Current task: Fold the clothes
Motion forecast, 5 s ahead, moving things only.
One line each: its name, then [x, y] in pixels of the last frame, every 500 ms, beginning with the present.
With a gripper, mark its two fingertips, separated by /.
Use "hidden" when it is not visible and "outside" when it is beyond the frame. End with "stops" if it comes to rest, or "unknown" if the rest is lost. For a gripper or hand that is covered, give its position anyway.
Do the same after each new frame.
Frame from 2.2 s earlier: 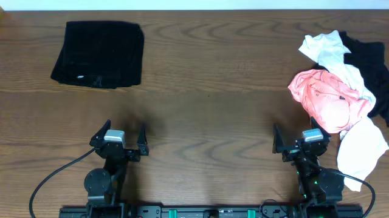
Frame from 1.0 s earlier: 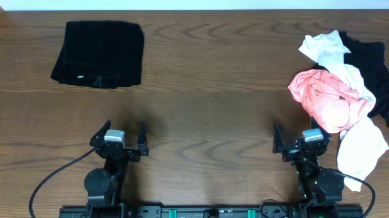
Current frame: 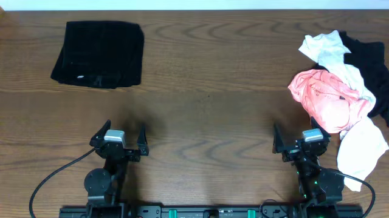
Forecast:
robot's left gripper: [113, 120]/[145, 124] [113, 120]/[145, 124] [113, 120]/[145, 124] [113, 120]/[145, 124] [113, 120]/[145, 124] [114, 121]/[144, 123] [117, 126]/[146, 125] [123, 110]/[153, 111] [161, 90]/[187, 97] [210, 94]/[231, 104] [199, 84]/[227, 95]
robot's right gripper: [275, 124]/[308, 118] [275, 124]/[308, 118] [277, 124]/[311, 118] [278, 123]/[312, 118] [278, 123]/[312, 118] [278, 122]/[313, 117] [280, 120]/[313, 117] [283, 106]/[317, 104] [273, 75]/[305, 71] [295, 85]/[327, 92] [329, 84]/[357, 99]

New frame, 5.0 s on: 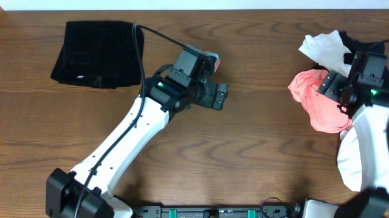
pink T-shirt: [329, 100] [329, 100] [329, 100] [328, 95] [326, 85] [300, 71] [286, 94] [283, 92] [283, 89] stops
robot's left gripper: [199, 84]/[227, 95] [193, 80]/[221, 90] [191, 79]/[220, 89] [191, 79]/[220, 89] [180, 72]/[210, 79] [172, 63]/[202, 68] [176, 60]/[205, 68] [190, 82]/[217, 88] [211, 78]/[239, 77] [222, 75]/[248, 71] [215, 67]/[241, 64]
robot's right gripper: [329, 84]/[357, 99] [331, 90]/[357, 99] [339, 96]/[361, 103] [356, 97]/[356, 97] [350, 55]/[350, 55] [326, 28]/[326, 28] [303, 31]/[303, 31] [296, 28]/[296, 28] [290, 26]/[290, 26] [289, 26]/[289, 26] [287, 23]/[287, 23]

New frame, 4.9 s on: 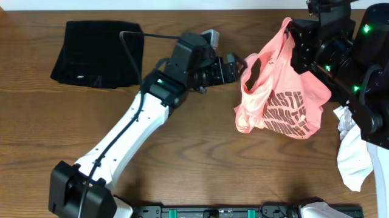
pink T-shirt: [283, 87] [282, 87] [281, 87] [281, 87] [281, 87] [280, 86] [270, 78] [233, 44] [264, 79] [318, 118] [287, 105]
robot's left gripper: [220, 68]/[245, 65] [208, 61]/[232, 60] [198, 60]/[212, 50] [217, 60]/[227, 49] [226, 59]/[235, 44] [248, 65]/[254, 50] [230, 35]/[230, 33] outside [145, 29]/[145, 31] [149, 39]/[149, 42] [173, 52]/[174, 52]
robot's right gripper: [287, 23]/[287, 23] [287, 24]/[287, 24] [287, 24]/[287, 24] [285, 24]/[285, 24] [285, 24]/[285, 24] [285, 24]/[285, 24] [286, 22]/[286, 22] outside [347, 20]/[347, 20] [352, 33]/[352, 33] [323, 11]/[323, 11]

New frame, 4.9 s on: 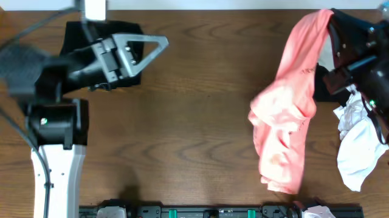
pink T-shirt: [288, 105] [283, 103] [279, 102] [277, 102] [276, 102] [277, 102] [277, 102] [276, 102] [270, 96] [245, 77] [227, 81]
robot's left gripper: [167, 45]/[167, 46] [194, 90]/[198, 88] [228, 121]/[233, 121] [244, 112]/[248, 113] [234, 91]/[240, 92] [228, 95]/[234, 108] [240, 91]/[249, 109] [241, 76]/[252, 95] [244, 78]/[244, 78] [195, 45]/[195, 46] [168, 47]/[169, 48]
robot's right gripper: [324, 12]/[324, 12] [324, 12]/[324, 12] [316, 10]/[316, 10] [308, 8]/[308, 8] [308, 9]/[308, 9] [314, 10]/[314, 10] [310, 13]/[310, 13] [308, 14]/[308, 14] [308, 14]/[308, 14] [306, 14]/[306, 14] [309, 28]/[309, 28]

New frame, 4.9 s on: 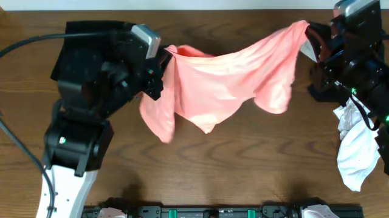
pink T-shirt: [224, 81] [238, 79] [242, 123] [241, 130] [233, 92] [220, 97] [218, 100] stops
robot's left gripper: [172, 48]/[172, 48] [157, 53]/[158, 54] [125, 96]/[126, 97] [132, 89]/[133, 90] [176, 34]/[177, 34] [178, 34]/[202, 35] [173, 57]/[198, 59] [185, 84]/[210, 100] [182, 89]/[206, 105] [190, 88]/[212, 103] [188, 96]/[208, 107]
robot's right gripper: [305, 27]/[305, 27] [322, 26]/[322, 26] [386, 72]/[386, 72] [370, 59]/[370, 59] [323, 10]/[323, 10] [287, 12]/[309, 6] [282, 21]/[315, 17] [271, 43]/[300, 41] [271, 49]/[300, 50] stops

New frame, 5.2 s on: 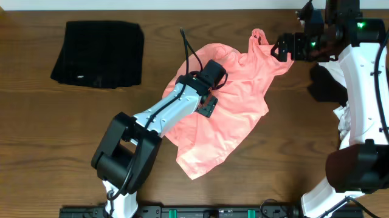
pink T-shirt: [218, 100] [218, 100] [218, 100] [217, 99] [211, 96] stops
robot's left gripper: [188, 96]/[207, 107] [197, 102]/[215, 114] [202, 107]/[207, 110] [189, 92]/[189, 92] [139, 54]/[140, 54] [113, 60]/[141, 59] [145, 77]/[175, 77] [167, 81]/[196, 86] [172, 83]/[200, 89] stops
robot's right gripper: [272, 52]/[300, 53] [272, 52]/[300, 53] [272, 51]/[300, 53] [272, 51]/[300, 52] [272, 51]/[300, 52] [272, 50]/[301, 51] [283, 46]/[314, 52] [286, 58]/[309, 72] [282, 60]/[294, 69] [287, 70]/[287, 70] [315, 67]/[315, 67]

